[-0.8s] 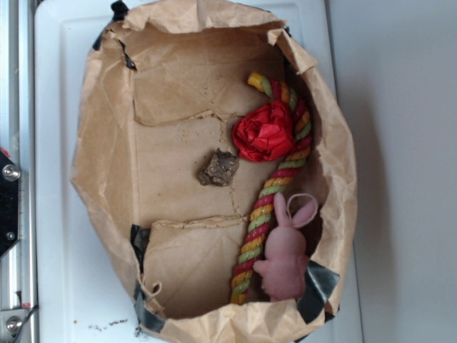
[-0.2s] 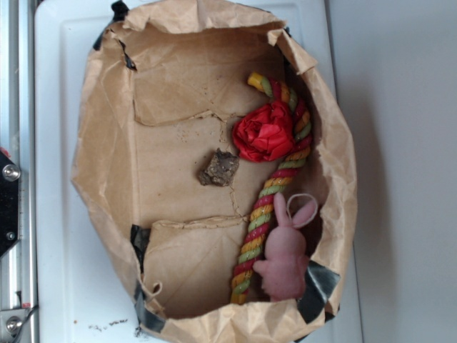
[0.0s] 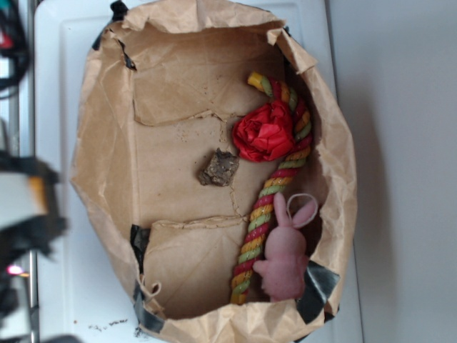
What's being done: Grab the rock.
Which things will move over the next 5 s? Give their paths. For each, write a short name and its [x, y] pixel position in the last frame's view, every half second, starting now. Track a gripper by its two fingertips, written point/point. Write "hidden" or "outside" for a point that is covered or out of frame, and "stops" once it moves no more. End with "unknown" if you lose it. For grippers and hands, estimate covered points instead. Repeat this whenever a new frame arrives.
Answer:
black robot gripper: outside [146, 286]/[146, 197] [204, 250]/[204, 163] [236, 222]/[232, 138] [239, 211]/[232, 129] [239, 212]/[232, 130] [239, 213]/[232, 132] [242, 190]/[231, 116] [236, 180]/[226, 109] [222, 179]/[215, 108] [213, 179]/[206, 109]

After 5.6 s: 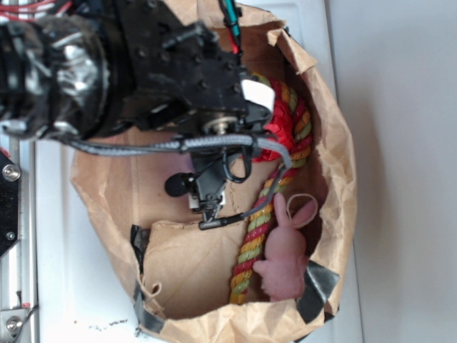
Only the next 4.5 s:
brown rock: hidden hidden hidden hidden [219, 169] [219, 169] [218, 169] [197, 165] [181, 155] [167, 144]
black robot gripper: [203, 180]/[196, 111] [205, 187]/[193, 118] [207, 194]/[196, 127] [216, 195]/[206, 132] [224, 196]/[216, 137] [227, 191]/[221, 147] [226, 183]/[220, 154] [209, 182]/[200, 149] [194, 174]/[185, 138] [180, 164]/[171, 125]

